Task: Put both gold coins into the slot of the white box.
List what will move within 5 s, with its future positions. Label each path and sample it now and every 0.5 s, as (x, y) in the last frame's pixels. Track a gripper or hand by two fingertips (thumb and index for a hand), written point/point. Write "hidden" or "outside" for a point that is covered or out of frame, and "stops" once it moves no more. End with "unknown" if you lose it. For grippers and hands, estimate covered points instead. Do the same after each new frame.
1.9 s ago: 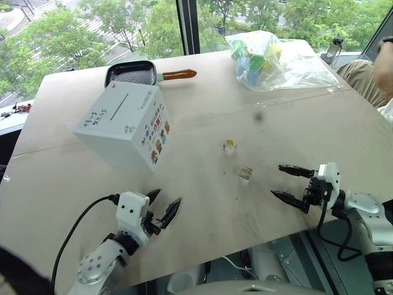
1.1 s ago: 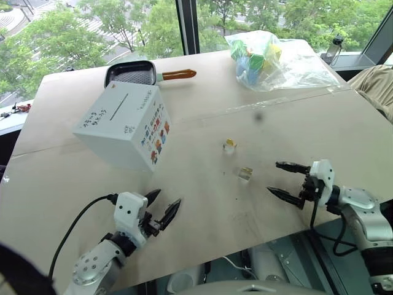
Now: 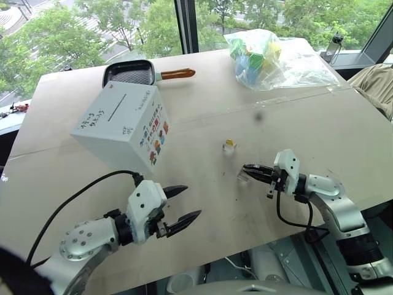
gold coin: (246, 169) (236, 134) (225, 114) (218, 122) (217, 120) (154, 58) (119, 79) hidden hidden hidden hidden
gold coin: (230, 143) (230, 143) (227, 143) (227, 143) (227, 143) (227, 143) (227, 143) (227, 143) (227, 143) (223, 142) (222, 141)
left gripper: (188, 187)/(201, 210) (196, 146)/(207, 154) (200, 117)/(203, 116) (209, 118)/(212, 117) (214, 115)/(216, 114) (151, 52)/(154, 52) (116, 73)/(120, 74) (110, 81)/(122, 84) (107, 80)/(130, 85) (154, 138)/(175, 153) (159, 160)/(176, 176)
right gripper: (244, 166)/(243, 169) (237, 128)/(236, 130) (227, 105)/(226, 107) (219, 112)/(218, 114) (219, 112)/(218, 114) (242, 104)/(238, 120) (238, 96)/(235, 123) (233, 105)/(230, 131) (230, 118)/(225, 141) (225, 138)/(219, 155) (221, 138)/(219, 144)

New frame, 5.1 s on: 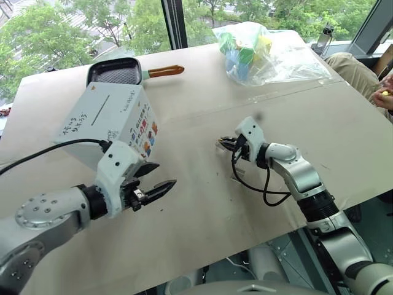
gold coin: (222, 141) (208, 106) (200, 106) (196, 112) (196, 114) (201, 111) (135, 78) hidden hidden hidden hidden
left gripper: (160, 165)/(176, 181) (157, 116)/(166, 112) (179, 98)/(182, 97) (186, 101)/(189, 100) (191, 105)/(193, 104) (197, 103)/(199, 103) (133, 69)/(136, 70) (106, 73)/(110, 74) (103, 88)/(106, 89) (99, 101)/(102, 101) (99, 108)/(103, 109)
right gripper: (220, 138)/(219, 141) (208, 103)/(207, 105) (199, 102)/(198, 104) (196, 108)/(195, 110) (196, 110)/(195, 112) (201, 114)/(197, 118) (207, 92)/(202, 111) (207, 89)/(202, 112) (208, 92)/(203, 116) stops
human hand: (381, 92)/(375, 95) (380, 92)/(375, 97) (371, 94)/(367, 98) (370, 95)/(366, 97) (369, 95)/(365, 97) (371, 96)/(366, 98) (370, 94)/(366, 96) (373, 94)/(368, 97) stops

